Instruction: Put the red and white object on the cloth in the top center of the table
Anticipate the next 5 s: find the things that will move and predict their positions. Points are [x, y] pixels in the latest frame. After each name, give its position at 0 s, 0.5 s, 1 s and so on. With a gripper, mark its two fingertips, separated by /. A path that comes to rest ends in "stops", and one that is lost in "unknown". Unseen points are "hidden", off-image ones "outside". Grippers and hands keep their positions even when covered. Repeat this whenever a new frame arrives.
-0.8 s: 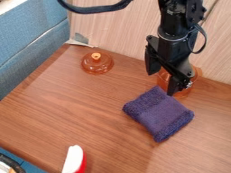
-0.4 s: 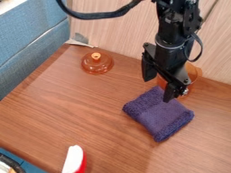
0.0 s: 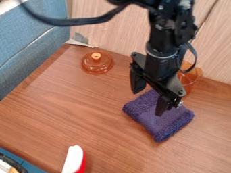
red and white toy sushi: [74, 163] [74, 163] [74, 163] [74, 163] [74, 162] [77, 153] [90, 129] [129, 108] [157, 100] [157, 105] [158, 106]
black robot gripper: [136, 92]/[158, 115] [97, 126]/[122, 149] [79, 141]/[106, 160] [62, 156]/[90, 170] [63, 158]/[86, 169] [68, 149]/[88, 159] [82, 124]/[100, 134] [122, 103]/[139, 113] [149, 95]/[166, 105] [147, 103]/[164, 114] [142, 97]/[164, 112]

